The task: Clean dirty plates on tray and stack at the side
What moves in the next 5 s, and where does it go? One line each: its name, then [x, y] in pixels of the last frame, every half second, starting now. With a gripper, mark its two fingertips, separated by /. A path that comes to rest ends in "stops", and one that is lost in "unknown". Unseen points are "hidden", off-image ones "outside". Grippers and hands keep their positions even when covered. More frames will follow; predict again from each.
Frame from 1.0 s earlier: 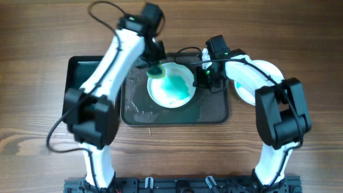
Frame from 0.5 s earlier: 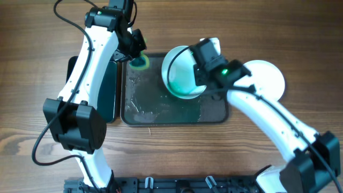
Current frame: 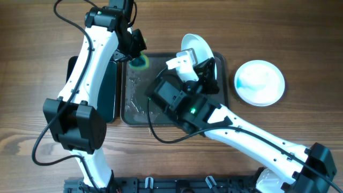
white plate: [199, 59] [183, 77] [215, 80] [250, 82] [259, 82] stops
green and yellow sponge: [139, 61] [139, 61] [139, 61] [139, 61] [126, 70] [108, 81] [92, 92] stops
robot's left gripper: [138, 55]/[138, 55] [138, 54]/[138, 54] [138, 54]/[138, 54] [138, 54]/[138, 54] [106, 71]/[106, 71] [82, 90]/[99, 84] [72, 72]/[98, 57] stops
robot's right gripper: [213, 59]/[213, 59] [202, 68]/[202, 68] [284, 68]/[284, 68] [280, 92]/[285, 96] [247, 64]/[258, 69] [233, 68]/[245, 70] [234, 67]/[261, 69] [251, 74]/[284, 73] [246, 86]/[279, 78] [231, 106]/[260, 95] [233, 105]/[261, 96]

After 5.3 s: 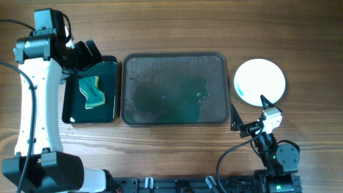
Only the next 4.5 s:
robot's left gripper: [73, 72]/[99, 58] [66, 58]/[93, 44] [70, 93]/[97, 85] [79, 104]/[106, 99] [81, 106]/[108, 101] stops

